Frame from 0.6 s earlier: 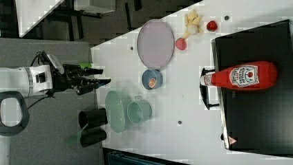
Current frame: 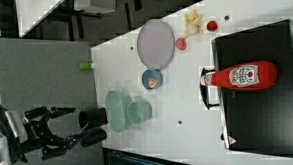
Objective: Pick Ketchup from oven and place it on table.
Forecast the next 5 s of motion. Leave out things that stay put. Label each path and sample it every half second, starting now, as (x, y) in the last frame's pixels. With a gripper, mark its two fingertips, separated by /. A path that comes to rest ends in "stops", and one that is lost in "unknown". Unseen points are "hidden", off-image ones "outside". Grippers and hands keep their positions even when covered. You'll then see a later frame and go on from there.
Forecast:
red ketchup bottle: (242, 77) (242, 77) (242, 77) (242, 77) (245, 76) (248, 75) (228, 75) (209, 75) (189, 81) (170, 87) (153, 93)
black robot gripper: (76, 109)/(89, 132) (132, 92)/(145, 119) (179, 75)/(191, 105) (211, 59)/(220, 91) (228, 59)/(235, 89) (239, 64)/(246, 90) (220, 63)/(226, 90) (202, 63)/(206, 90) (184, 72)/(191, 93) (167, 80)/(175, 95) (151, 88)/(160, 97)

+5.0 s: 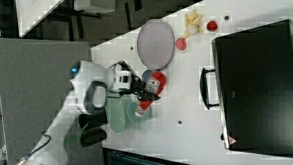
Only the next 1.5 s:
red ketchup bottle: (152, 93) (165, 100) (178, 108) (192, 116)
black robot gripper: (152, 88)/(161, 98) (141, 80)/(151, 91) (130, 71)/(142, 84) (120, 62)/(132, 77)

